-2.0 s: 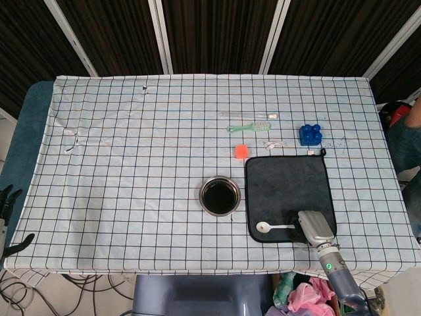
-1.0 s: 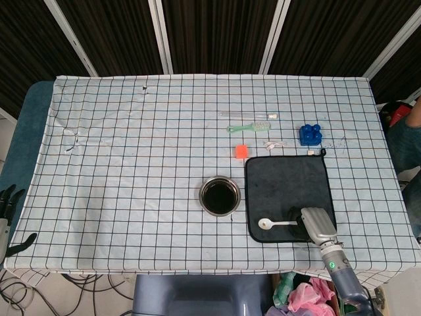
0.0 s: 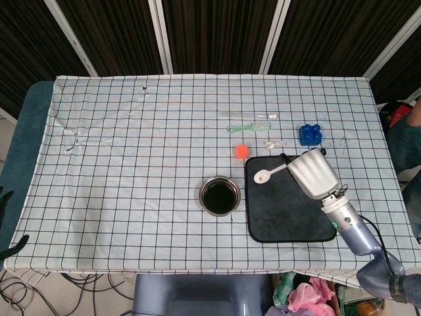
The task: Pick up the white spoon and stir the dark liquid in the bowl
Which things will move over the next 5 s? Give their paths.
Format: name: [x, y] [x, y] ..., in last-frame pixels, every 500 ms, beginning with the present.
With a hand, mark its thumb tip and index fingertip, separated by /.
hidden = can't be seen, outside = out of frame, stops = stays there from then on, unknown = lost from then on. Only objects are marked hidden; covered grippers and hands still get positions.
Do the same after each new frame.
white spoon: [274, 171] [247, 166] [230, 184] [229, 188] [228, 194] [225, 194] [223, 191] [227, 186] [232, 188] [236, 194] [233, 202]
left robot hand: [28, 236]/[13, 192] [24, 233]/[7, 190] [19, 232]/[0, 189] [16, 230]/[0, 188] [14, 230]/[0, 188] stops
right robot hand: [290, 167]/[286, 160] [255, 164]/[251, 159] [235, 184]/[230, 180] [232, 189]/[227, 186] [230, 194]/[225, 192] [228, 194]/[222, 192] [226, 192]/[221, 189] [230, 186]/[225, 183] [236, 188]/[230, 184] [239, 194]/[234, 191] [237, 202]/[232, 199]

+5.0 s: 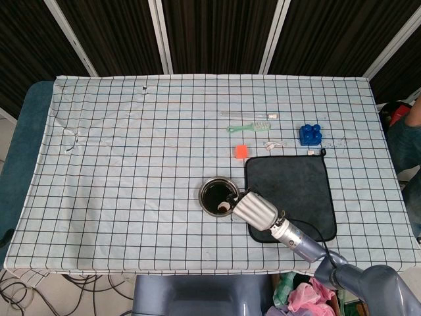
white spoon: [233, 202] [223, 199] [221, 191] [225, 186] [233, 185] [238, 191] [236, 198] [226, 201] [220, 194] [224, 185] [234, 186]
right robot hand: [237, 202]/[232, 199] [226, 201]/[221, 199] [225, 192]/[220, 189] [229, 187]/[224, 184] [238, 186]/[233, 182] [243, 190]/[239, 187] [240, 198]/[235, 195] [231, 201]/[225, 198] [225, 194]/[220, 191] [229, 185]/[225, 182] [239, 186]/[234, 183]

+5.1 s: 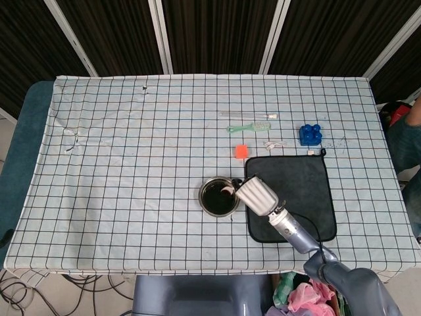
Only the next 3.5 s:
white spoon: [236, 186] [238, 196] [226, 202] [220, 189] [229, 182] [228, 190] [226, 194] [226, 193]
right robot hand: [241, 186]/[236, 183] [245, 196]/[240, 192] [231, 202]/[226, 199] [226, 189]/[220, 186] [234, 181]/[230, 178] [234, 189]/[229, 186] [233, 195]/[218, 179] [248, 182]/[233, 157]

